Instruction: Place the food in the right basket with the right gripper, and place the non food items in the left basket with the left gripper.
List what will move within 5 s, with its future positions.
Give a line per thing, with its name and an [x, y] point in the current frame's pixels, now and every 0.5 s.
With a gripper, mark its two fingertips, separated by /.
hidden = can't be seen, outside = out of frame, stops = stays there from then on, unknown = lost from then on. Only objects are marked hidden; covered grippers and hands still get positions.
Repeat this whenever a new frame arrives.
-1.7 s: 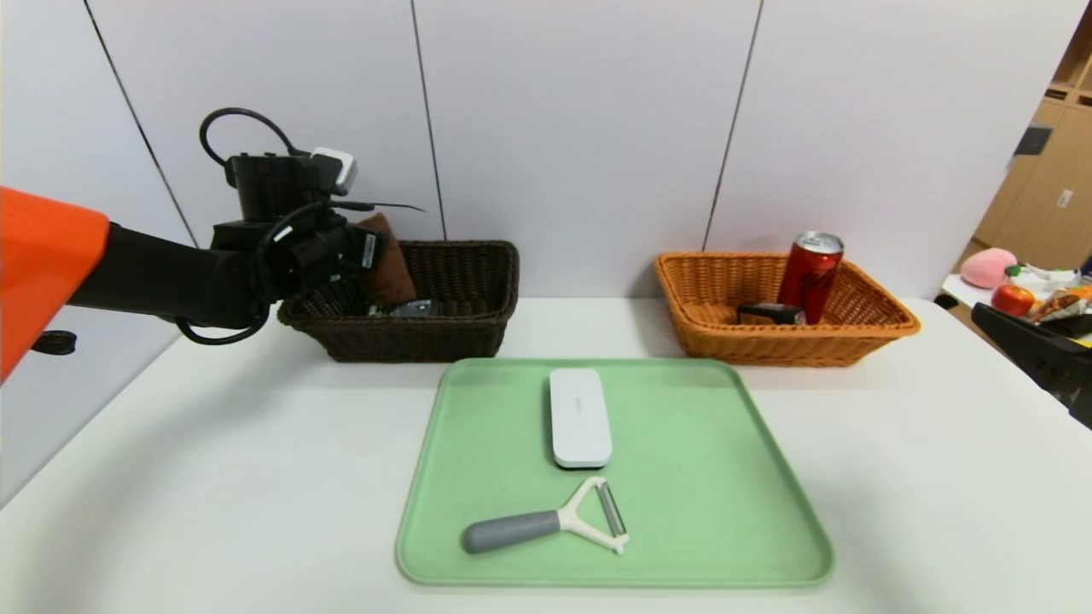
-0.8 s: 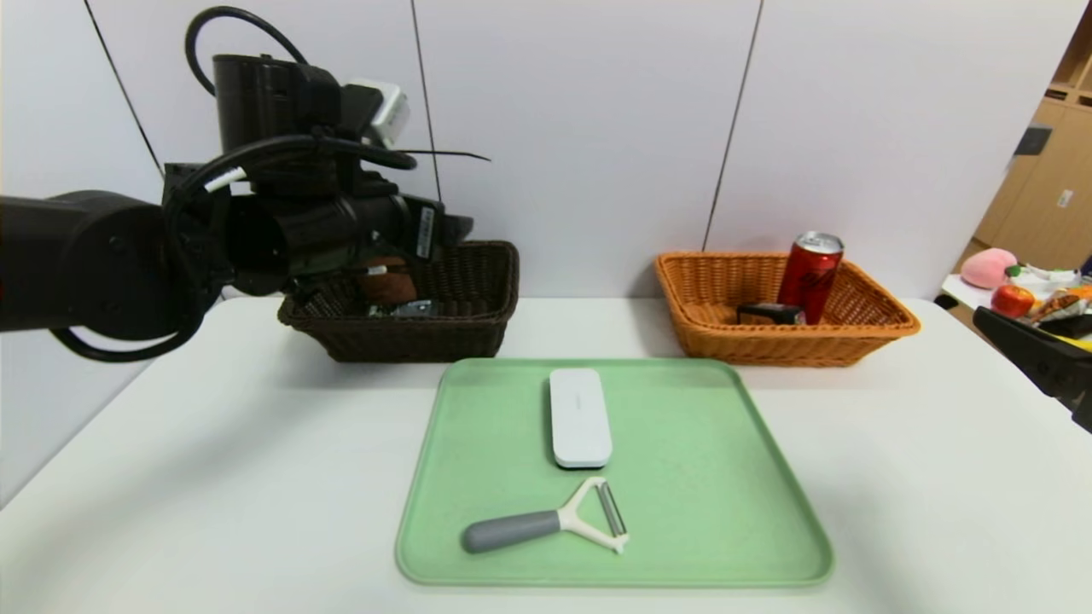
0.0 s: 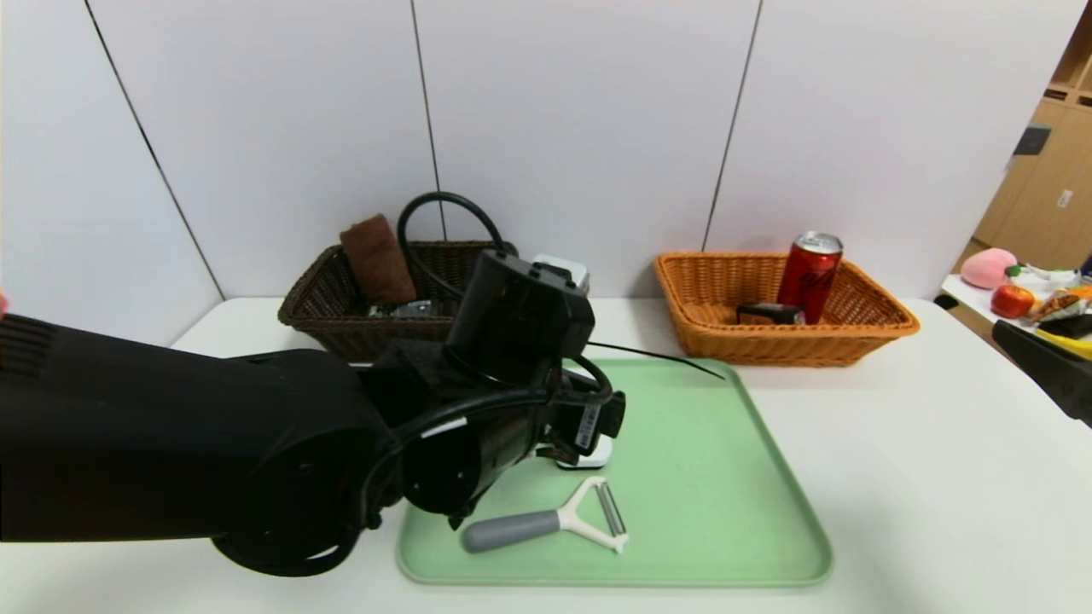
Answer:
white rectangular case: [580, 418] [580, 418] [579, 418] [573, 420] [566, 397] [451, 235] [408, 220] [406, 246] [411, 276] [413, 292] [413, 292]
robot's left gripper: [525, 357]/[614, 390] [559, 391]/[640, 423] [537, 391]/[610, 416] [544, 392]/[597, 410] [550, 370]/[595, 383] [447, 223]/[493, 232] [380, 195]/[422, 203] [395, 235]/[436, 244] [385, 221]/[442, 232] [374, 200]/[448, 222] [406, 341]/[411, 459]
robot's right gripper: [1025, 337]/outside [1025, 350]/outside [1023, 352]/outside [1024, 360]/outside [1021, 368]/outside [1019, 378]/outside [1014, 392]/outside [1011, 393]/outside [1010, 394]/outside [1008, 400]/outside [1013, 407]/outside

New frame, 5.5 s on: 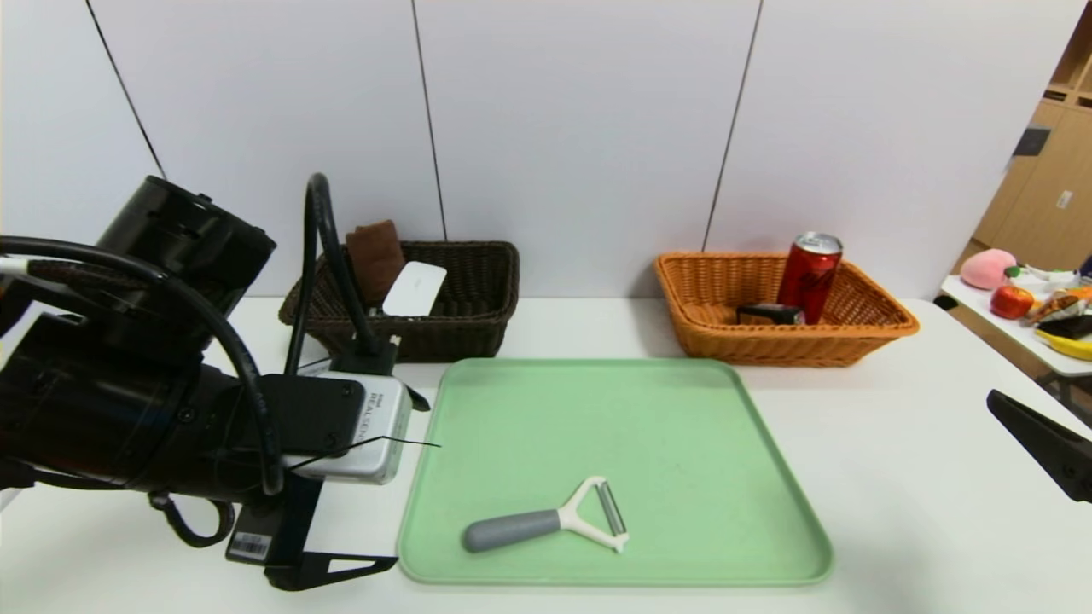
robot's left gripper: [413, 415]/[383, 560] [469, 414]/[452, 537] [504, 432]/[493, 542] [506, 448]/[496, 556] [509, 457]/[498, 566] [499, 480]/[487, 589] [516, 495]/[507, 601] [506, 495]/[498, 597] [511, 503]/[503, 603] [508, 508]/[501, 599] [507, 516]/[501, 593]

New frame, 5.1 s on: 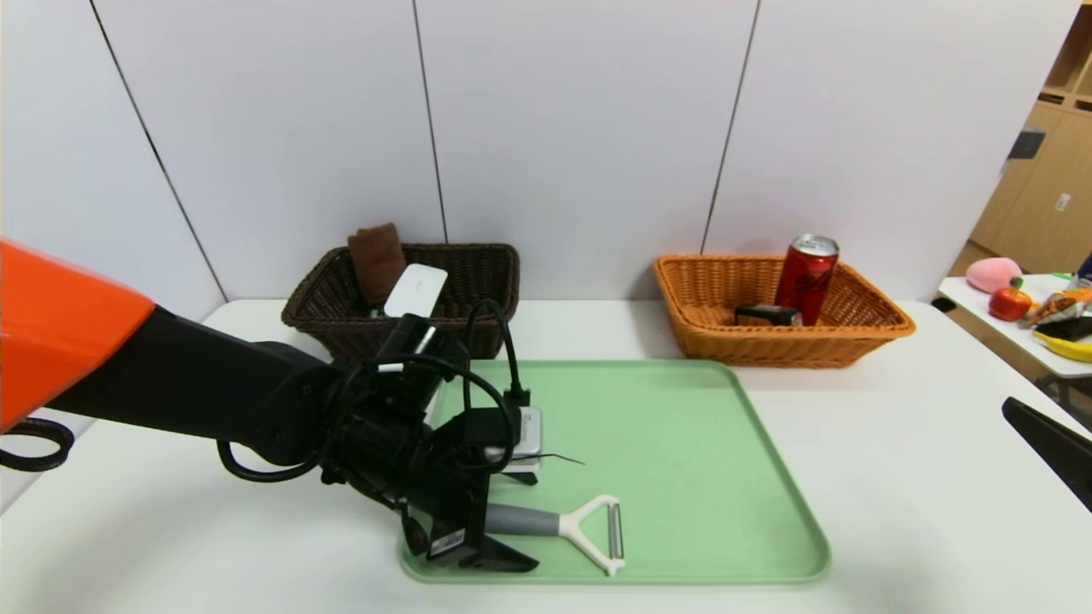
robot's left gripper: [506, 516]/[500, 593] [500, 505]/[496, 575] [491, 501]/[488, 559] [492, 513]/[489, 566] [497, 532]/[492, 583] [500, 529]/[495, 580] [500, 527]/[496, 578] [502, 523]/[498, 573] [503, 522]/[499, 573] [499, 526]/[496, 577] [501, 513]/[500, 563]

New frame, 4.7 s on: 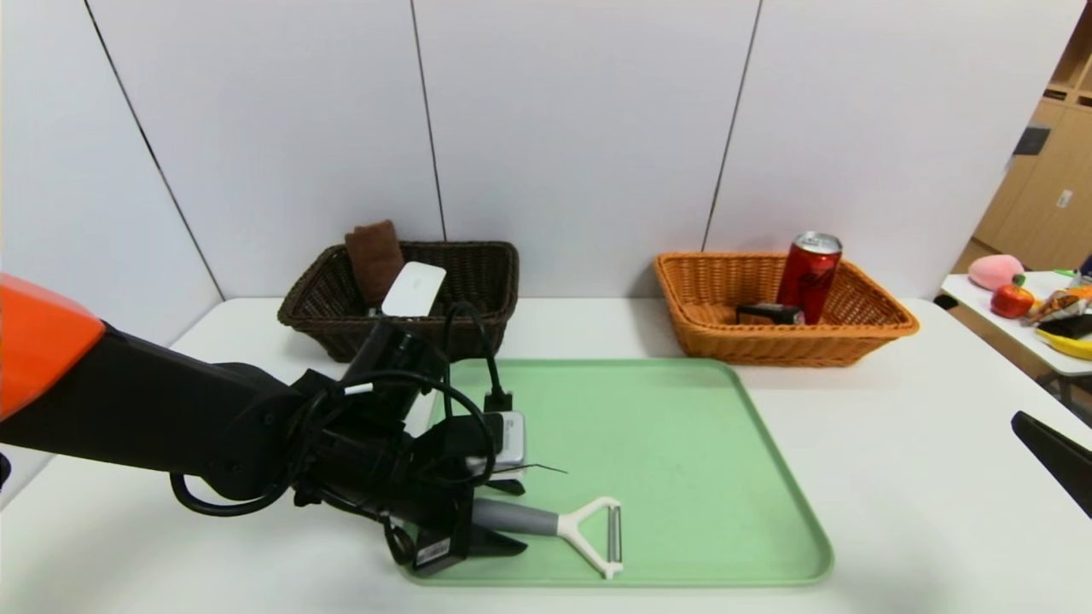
grey-handled white peeler: [546, 529] [545, 517] [552, 503] [534, 342] [489, 238] [440, 272] [444, 307] stops
robot's left gripper: [499, 523]/[497, 574] [509, 514]/[510, 537] [524, 504]/[524, 522] [561, 374]/[566, 387] [451, 232]/[459, 240] [410, 240]/[433, 257] [399, 198]/[443, 225] [233, 176]/[320, 194] outside/[128, 263] outside/[24, 439] outside
robot's right gripper: [1043, 432]/outside [1044, 437]/outside [1043, 440]/outside [1040, 441]/outside [1033, 449]/outside [1032, 454]/outside [1033, 449]/outside [1080, 421]/outside outside outside outside

